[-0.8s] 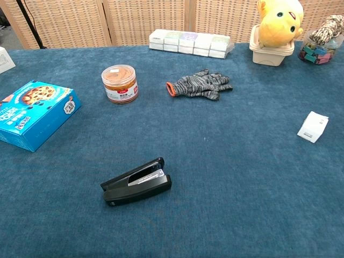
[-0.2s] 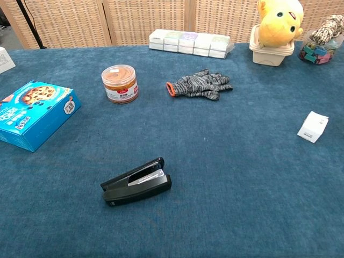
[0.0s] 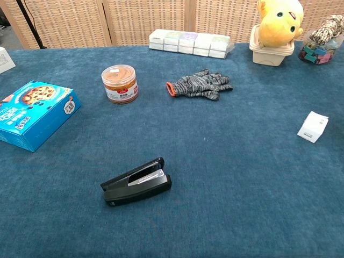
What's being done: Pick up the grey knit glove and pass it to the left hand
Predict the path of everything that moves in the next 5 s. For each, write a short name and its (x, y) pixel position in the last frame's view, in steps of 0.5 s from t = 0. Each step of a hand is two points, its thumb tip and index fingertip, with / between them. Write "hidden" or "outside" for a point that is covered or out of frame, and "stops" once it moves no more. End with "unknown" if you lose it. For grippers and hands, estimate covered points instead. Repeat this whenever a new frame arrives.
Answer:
grey knit glove with orange cuff: (199, 85) (199, 85) (199, 85) (199, 85) (199, 85) (199, 86) (197, 86) (198, 75) (188, 71) (173, 71) (168, 69)
left robot hand: outside outside outside outside outside outside outside outside outside (19, 134)/(73, 62) (51, 132)/(113, 61)
right robot hand: outside (273, 91)/(255, 46) (242, 96)/(227, 56) (217, 103)/(207, 65) (209, 103)/(204, 76) (204, 101)/(204, 85) (201, 90)/(203, 84) (202, 75)/(205, 71) (194, 71)/(197, 67) (180, 71)/(183, 66) (173, 69)/(178, 64)

